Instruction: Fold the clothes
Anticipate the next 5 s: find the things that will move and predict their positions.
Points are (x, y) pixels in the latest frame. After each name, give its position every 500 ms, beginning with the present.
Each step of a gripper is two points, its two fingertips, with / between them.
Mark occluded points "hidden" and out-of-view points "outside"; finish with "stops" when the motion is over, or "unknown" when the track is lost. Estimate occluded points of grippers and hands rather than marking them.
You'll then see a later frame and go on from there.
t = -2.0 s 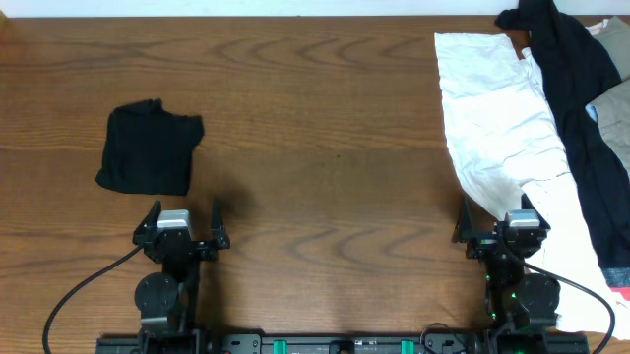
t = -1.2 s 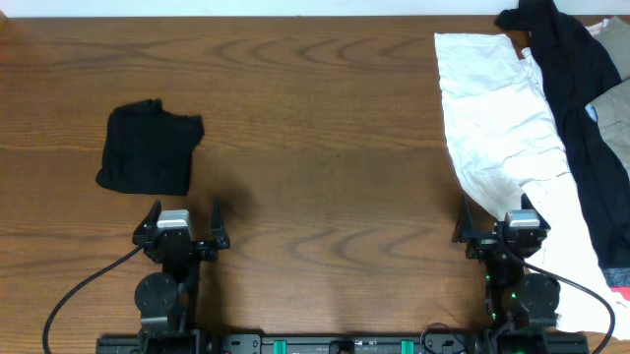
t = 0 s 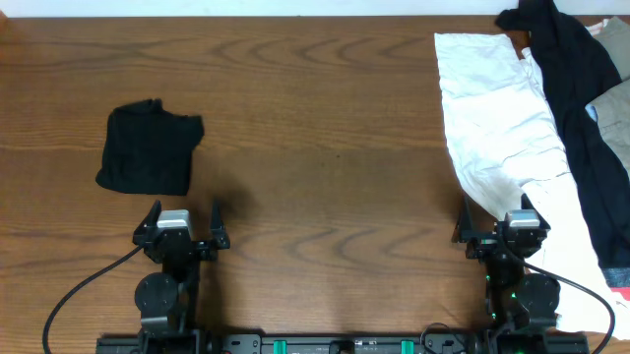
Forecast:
white t-shirt: (519, 162) (519, 162) (519, 162) (519, 162) (519, 162) (519, 162) (519, 162) (519, 162) (519, 162) (517, 162) (505, 155)
robot's left gripper: (166, 202)/(217, 201) (166, 202)/(217, 201) (166, 202)/(217, 201) (165, 202)/(217, 201) (165, 202)/(217, 201) (165, 202)/(217, 201) (166, 201)/(217, 200) (150, 191)/(206, 187) (173, 177)/(225, 178) (178, 175)/(228, 176) (176, 169)/(228, 170)
robot's right gripper: (464, 197)/(520, 196) (464, 197)/(520, 196) (464, 197)/(520, 196) (464, 197)/(520, 196) (464, 197)/(520, 196) (464, 197)/(520, 196) (461, 200)/(515, 199) (488, 204)/(548, 212) (508, 197)/(563, 217) (490, 219)/(533, 233) (478, 196)/(478, 196)

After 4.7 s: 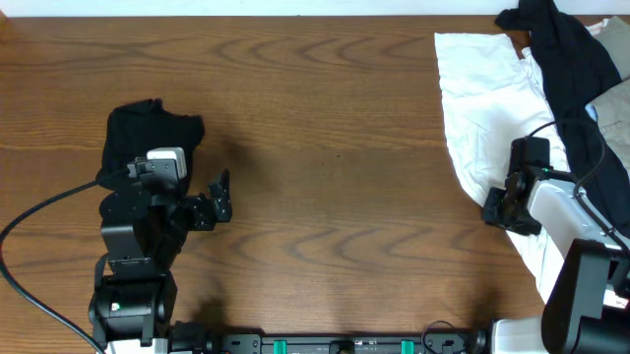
white t-shirt: (517, 162) (494, 148) (472, 134) (449, 120) (453, 119) (453, 119) (453, 119) (453, 119) (453, 119) (452, 117) (427, 112)
robot's left gripper: (178, 173)/(228, 173) (175, 165)/(227, 167) (175, 164)/(226, 166) (179, 165)/(229, 165) (181, 165)/(230, 165) (181, 165)/(230, 165) (180, 159)/(229, 159) stops
robot's right gripper: (497, 219)/(513, 224) (440, 140)/(440, 140) (413, 97)/(434, 95) (472, 153)/(503, 157) (451, 185)/(479, 189) (446, 192)/(446, 192) (342, 156)/(342, 156) (425, 167)/(455, 170) (429, 194)/(459, 198) (435, 187)/(435, 187) (354, 131)/(354, 131)

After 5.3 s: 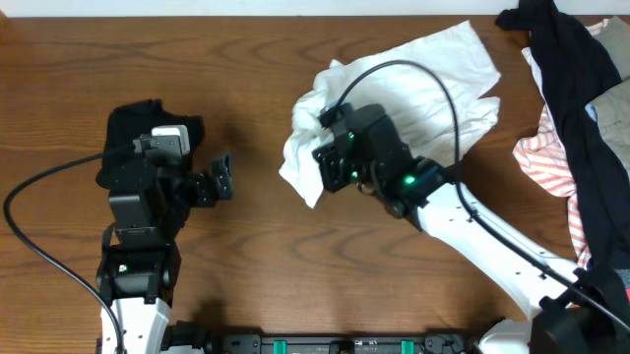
white t-shirt: (394, 110) (386, 119) (384, 121) (384, 121) (384, 121) (384, 121) (384, 121) (384, 121) (384, 121) (381, 119) (373, 120)
robot's left gripper: (180, 152)/(229, 152) (206, 140)/(253, 146) (300, 154)/(336, 176) (309, 164)/(333, 186) (314, 163)/(329, 177) (309, 154)/(331, 174) (307, 164)/(332, 186) (320, 169)/(326, 173) (323, 165)/(324, 165) (291, 152)/(292, 152) (251, 137)/(252, 137)
robot's right gripper: (313, 158)/(316, 157) (370, 161)/(401, 154) (439, 166)/(480, 169) (455, 172)/(491, 178) (458, 173)/(484, 178) (463, 174)/(478, 176) (462, 174)/(478, 177) (467, 175)/(473, 176) (470, 175)/(471, 175) (450, 153)/(466, 154) (427, 145)/(456, 145)

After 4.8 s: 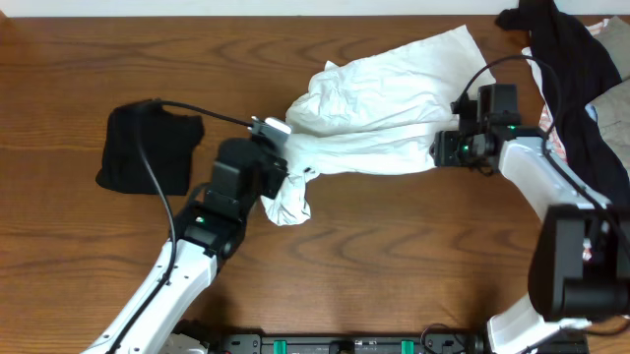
white t-shirt: (379, 120) (363, 120) (360, 120) (360, 120) (351, 119) (345, 118) (345, 118) (345, 118) (345, 115) (345, 102) (404, 131)
robot's left gripper: (272, 144)/(273, 145) (236, 129)/(237, 130) (236, 129)/(237, 129) (236, 128)/(237, 128) (213, 112)/(214, 112) (213, 112)/(214, 112) (213, 112)/(214, 112) (213, 112)/(214, 112) (219, 111)/(220, 111) (202, 74)/(203, 75) (167, 71)/(169, 72)
robot's right gripper: (432, 150)/(458, 151) (427, 131)/(456, 131) (428, 137)/(456, 136) (439, 150)/(471, 134) (444, 152)/(475, 130) (421, 159)/(447, 135) (426, 155)/(443, 139) (435, 151)/(439, 148) (440, 141)/(440, 141) (543, 72)/(543, 72) (623, 66)/(623, 66)

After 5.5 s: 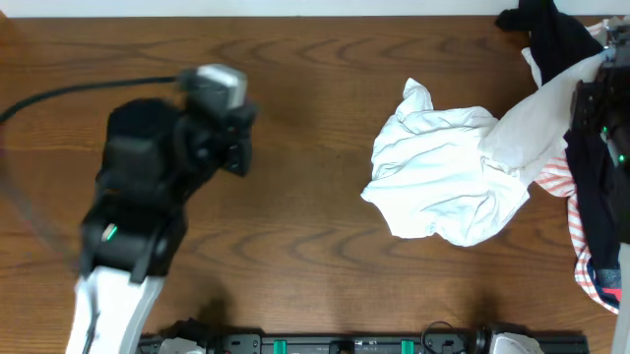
white t-shirt: (469, 162) (469, 162) (469, 162) (469, 162) (467, 154) (439, 140) (418, 140) (415, 144) stops
robot's left gripper: (248, 106)/(257, 110) (366, 171)/(390, 192) (424, 217)/(440, 254) (437, 218)/(445, 243) (408, 200)/(408, 201) (279, 107)/(280, 107) (235, 122)/(262, 131) (286, 163)/(313, 164) (295, 175)/(322, 171) (309, 175)/(309, 174) (295, 148)/(296, 148)
robot's right gripper: (606, 63)/(606, 63) (596, 64)/(596, 64) (595, 64)/(595, 64) (594, 64)/(594, 64) (593, 66)/(593, 66) (582, 91)/(582, 91) (573, 113)/(573, 113) (572, 115)/(572, 115) stops

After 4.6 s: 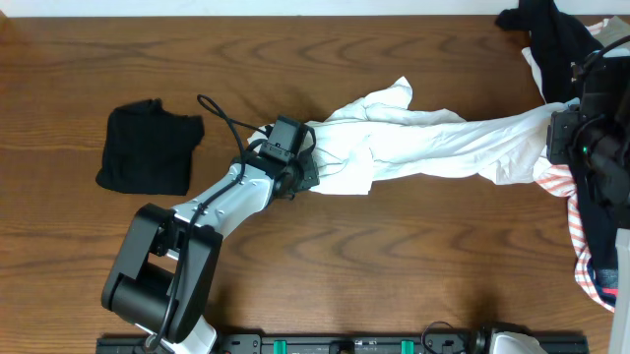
white t-shirt: (415, 144) (413, 146) (411, 148) (411, 148) (411, 148) (411, 146) (376, 140) (357, 135) (347, 131) (344, 123) (364, 90)
robot's left gripper: (309, 175)/(309, 174) (286, 134)/(286, 134) (256, 145)/(277, 141) (287, 189)/(313, 177) (309, 183)/(311, 182) (295, 159)/(296, 158) (222, 117)/(223, 116) (170, 80)/(171, 80) (180, 83)/(181, 83) (190, 63)/(191, 62) outside
robot's right gripper: (568, 115)/(568, 115) (567, 114)/(567, 114) (567, 114)/(567, 114) (567, 114)/(567, 114) (567, 114)/(567, 114) (567, 114)/(567, 114) (567, 114)/(567, 114) (568, 114)/(568, 114) (569, 112)/(569, 112) (575, 81)/(575, 81) (542, 11)/(542, 11)

